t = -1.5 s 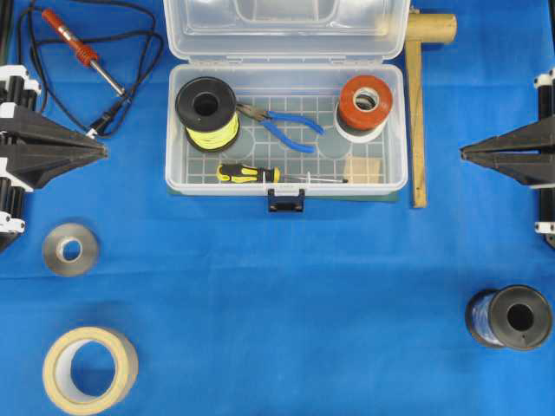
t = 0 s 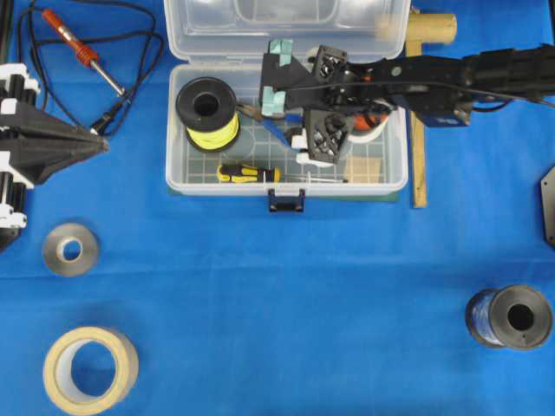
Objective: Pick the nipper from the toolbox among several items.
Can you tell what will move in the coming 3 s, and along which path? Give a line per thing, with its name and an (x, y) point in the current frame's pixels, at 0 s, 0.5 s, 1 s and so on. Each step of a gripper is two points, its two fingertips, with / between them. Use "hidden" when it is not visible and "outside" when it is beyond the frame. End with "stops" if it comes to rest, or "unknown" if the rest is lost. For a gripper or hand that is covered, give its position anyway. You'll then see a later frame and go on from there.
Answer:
blue-handled nipper: (281, 125) (289, 131) (297, 137) (301, 158) (288, 245) (286, 268) (286, 269)
right gripper: (281, 106)/(283, 121) (292, 113)/(293, 126) (304, 120)/(304, 130) (310, 142)/(310, 150) (293, 230)/(293, 239) (292, 247)/(292, 262) (326, 198)/(329, 238)

